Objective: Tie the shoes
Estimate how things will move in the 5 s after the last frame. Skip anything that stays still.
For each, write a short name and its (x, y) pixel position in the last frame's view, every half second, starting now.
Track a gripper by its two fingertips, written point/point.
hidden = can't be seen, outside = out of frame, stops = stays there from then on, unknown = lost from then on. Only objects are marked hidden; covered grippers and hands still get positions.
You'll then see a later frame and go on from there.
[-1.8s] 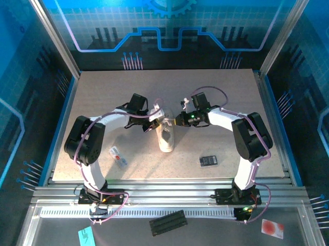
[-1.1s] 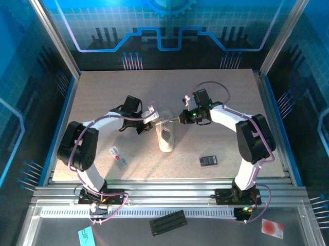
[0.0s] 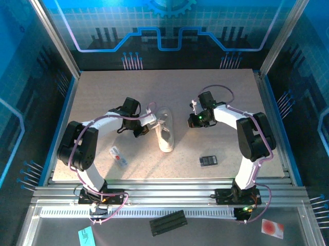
white shoelace: (161, 123) (161, 123) (160, 122) (160, 121) (164, 118) (163, 118) (164, 118) (165, 120) (166, 122) stops
robot's left gripper: (148, 131)/(148, 131) (142, 116)/(150, 131) (137, 107)/(150, 119) (135, 109)/(149, 120) (142, 111)/(150, 117) (145, 108)/(152, 113) (150, 114)/(154, 124) (152, 122)/(152, 122) (149, 129)/(149, 129) (150, 133)/(150, 133) (149, 127)/(154, 135)
robot's right gripper: (190, 125)/(190, 125) (183, 115)/(188, 114) (167, 118)/(172, 118) (172, 117)/(172, 117) (173, 109)/(174, 109) (175, 112)/(176, 112) (175, 110)/(176, 110) (175, 107)/(175, 107) (177, 114)/(178, 114) (180, 123)/(181, 123) (180, 127)/(184, 126)

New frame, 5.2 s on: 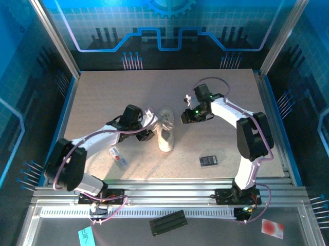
robot's left gripper: (146, 124)/(152, 133) (148, 110)/(154, 112) (158, 116)/(162, 116) (162, 120)/(162, 120) (162, 120)/(162, 120) (163, 119)/(163, 119) (156, 115)/(161, 115) (158, 110)/(163, 109) (161, 109)/(163, 108) (161, 113)/(163, 112) (163, 112)/(163, 112)
robot's right gripper: (183, 122)/(187, 121) (167, 111)/(172, 112) (165, 113)/(170, 114) (165, 116)/(170, 118) (162, 116)/(167, 118) (164, 117)/(164, 117) (166, 117)/(166, 117) (165, 115)/(165, 115) stops

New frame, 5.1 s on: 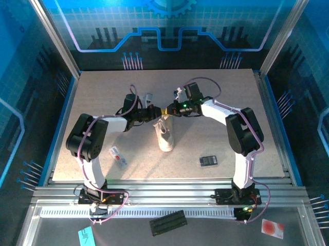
white shoelace: (162, 122) (163, 121) (163, 121) (166, 118) hidden hidden (166, 123) (166, 122) (168, 121) stops
robot's left gripper: (163, 112)/(163, 112) (159, 113)/(159, 113) (153, 112)/(158, 112) (161, 125)/(166, 125) (170, 116)/(175, 115) (179, 119)/(184, 119) (166, 109)/(172, 112) (146, 122)/(153, 124) (155, 122)/(161, 129) (158, 128)/(158, 128) (152, 128)/(152, 128)
robot's right gripper: (166, 113)/(166, 113) (174, 114)/(174, 114) (174, 114)/(174, 114) (167, 110)/(167, 110) (167, 110)/(167, 110) (179, 102)/(185, 104) (176, 124)/(183, 122) (170, 130)/(176, 125) (179, 121)/(179, 121) (182, 120)/(182, 120) (183, 125)/(183, 125)

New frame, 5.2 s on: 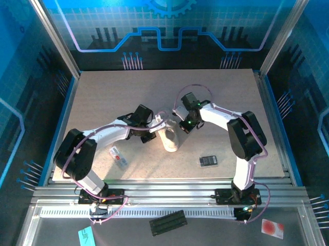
robot's left gripper: (153, 134)/(153, 134) (150, 132)/(154, 141) (141, 113)/(149, 119) (151, 115)/(158, 118) (151, 115)/(158, 117) (150, 116)/(157, 118) (130, 110)/(140, 112) (127, 112)/(137, 116) (156, 101)/(159, 110) (162, 111)/(162, 119) (161, 118)/(161, 118)
robot's right gripper: (184, 128)/(184, 128) (185, 126)/(185, 126) (178, 117)/(184, 114) (172, 124)/(176, 122) (179, 117)/(179, 117) (179, 121)/(184, 117) (189, 116)/(199, 108) (184, 114)/(198, 106) (177, 128)/(185, 120) (177, 128)/(182, 122) (180, 123)/(180, 123)

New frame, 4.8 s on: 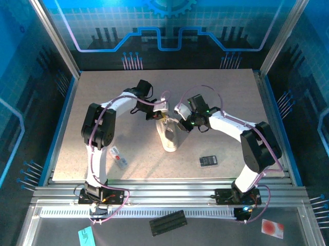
white shoelace: (169, 120) (168, 122) (167, 124) (167, 124) (166, 123) (166, 123) (166, 124) stops
robot's left gripper: (164, 117)/(164, 117) (153, 123)/(153, 123) (153, 135)/(153, 135) (153, 131)/(155, 136) (150, 121)/(154, 128) (157, 108)/(160, 113) (161, 123)/(162, 125) (161, 127)/(163, 129) (160, 125)/(163, 129) (152, 106)/(157, 107) (156, 112)/(160, 110)
robot's right gripper: (179, 125)/(180, 124) (179, 120)/(179, 120) (180, 126)/(180, 126) (181, 129)/(184, 124) (182, 116)/(188, 112) (170, 114)/(178, 117) (166, 118)/(173, 120) (165, 118)/(169, 119) (167, 121)/(167, 121) (163, 118)/(163, 118) (162, 119)/(162, 119)

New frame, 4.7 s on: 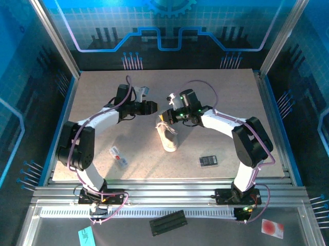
robot's left gripper: (154, 108)/(158, 108) (158, 112)/(161, 110) (163, 114)/(163, 114) (163, 114)/(163, 114) (162, 115)/(162, 115) (162, 116)/(162, 116) (160, 118)/(160, 118) (158, 118)/(158, 118) (158, 119)/(158, 119) stops
robot's right gripper: (162, 117)/(162, 117) (163, 119)/(163, 119) (163, 121)/(164, 121) (166, 117)/(172, 116) (169, 123)/(175, 122) (170, 126)/(173, 125) (173, 125)/(173, 125) (176, 119)/(176, 119) (175, 115)/(175, 115) (174, 116)/(180, 113) (174, 131)/(180, 124)

